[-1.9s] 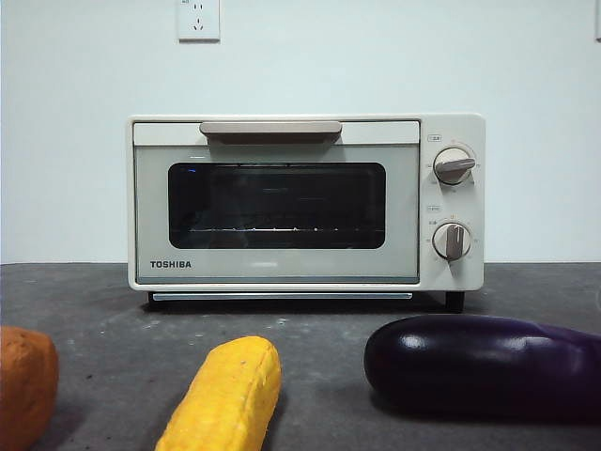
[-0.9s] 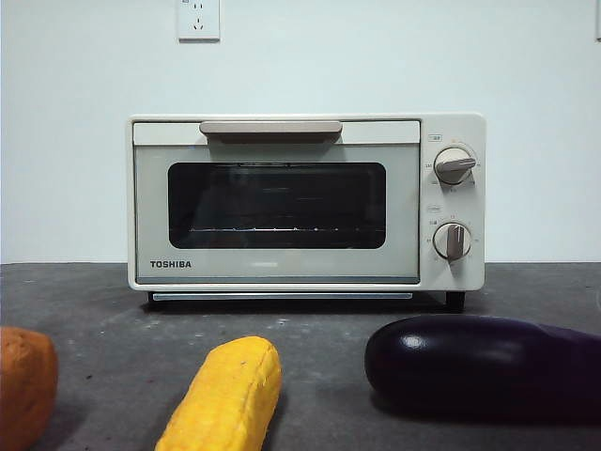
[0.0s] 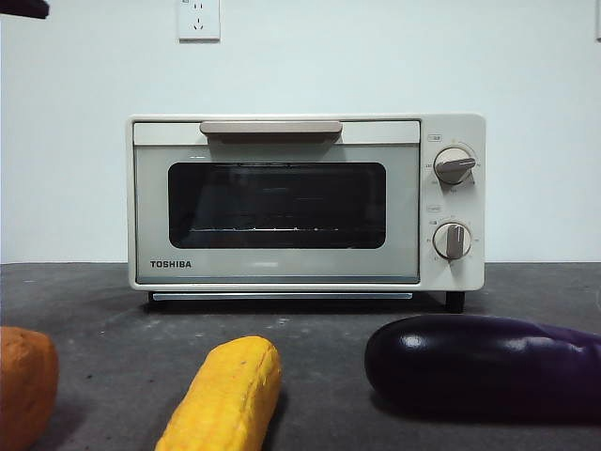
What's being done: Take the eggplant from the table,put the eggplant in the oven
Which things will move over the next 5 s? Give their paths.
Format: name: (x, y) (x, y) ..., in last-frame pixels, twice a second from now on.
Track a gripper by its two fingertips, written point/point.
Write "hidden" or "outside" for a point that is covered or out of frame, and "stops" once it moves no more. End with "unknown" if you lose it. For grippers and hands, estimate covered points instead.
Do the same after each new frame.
purple eggplant: (516, 370) (516, 370) (516, 371) (514, 374) (511, 293) (544, 76) hidden hidden hidden (516, 64) (357, 166)
oven door with glass window: (276, 201) (276, 201) (276, 201) (276, 201) (276, 201) (276, 201) (276, 201) (275, 202) (268, 283) (267, 299) (267, 299)
left gripper: (47, 13)/(47, 8) outside outside outside (82, 2)/(85, 0) (176, 5)/(180, 2) (239, 87)/(244, 84) (262, 127)/(268, 124) (262, 158)/(270, 155) (149, 95)/(156, 91) outside
right gripper: outside outside (594, 323)/(574, 307) (563, 393)/(549, 372) (530, 315)/(523, 298) (547, 90)/(539, 84) outside outside outside (486, 70)/(498, 43) (347, 181)/(355, 152)

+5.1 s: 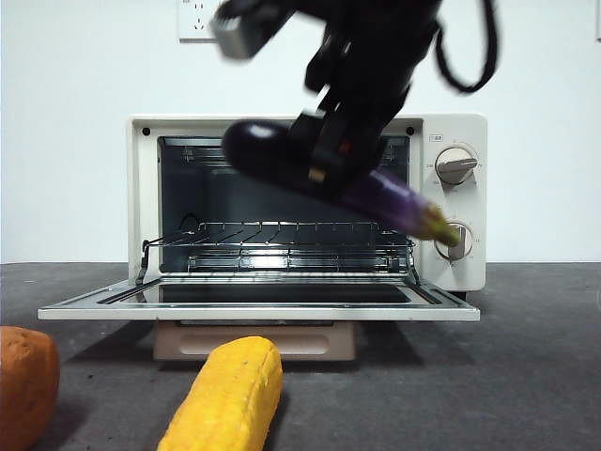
purple eggplant: (334, 180) (299, 207) (304, 210) (285, 216) (276, 217) (275, 216) (283, 213) (291, 209) (297, 207) stops
oven door with glass window: (267, 299) (267, 299) (267, 299) (267, 299) (267, 299) (268, 297) (274, 271) (280, 222) (283, 201) stops
left gripper: outside outside outside outside (43, 154)/(49, 150) (69, 332)/(76, 327) (110, 282)/(115, 276) (134, 187)/(136, 182) (124, 111)/(126, 106) outside (45, 28)/(50, 20)
right gripper: (328, 196)/(334, 167) (293, 222)/(302, 192) (284, 227)/(295, 198) (266, 219)/(277, 191) (326, 75)/(323, 53) outside outside outside outside outside (553, 88)/(547, 80)

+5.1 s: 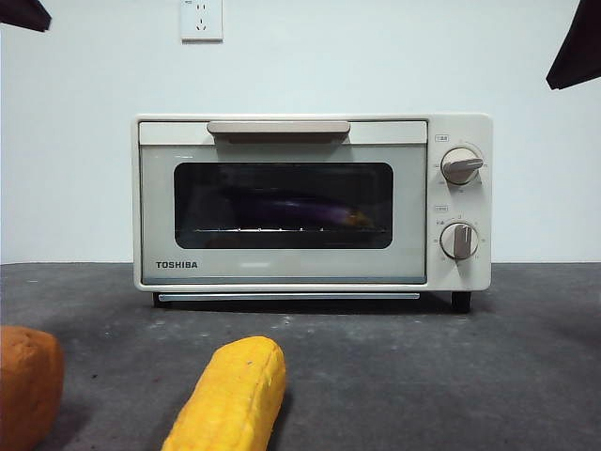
left gripper: (45, 28)/(50, 20) (43, 38)/(49, 30) (30, 22)/(35, 14) outside outside outside outside outside outside outside outside

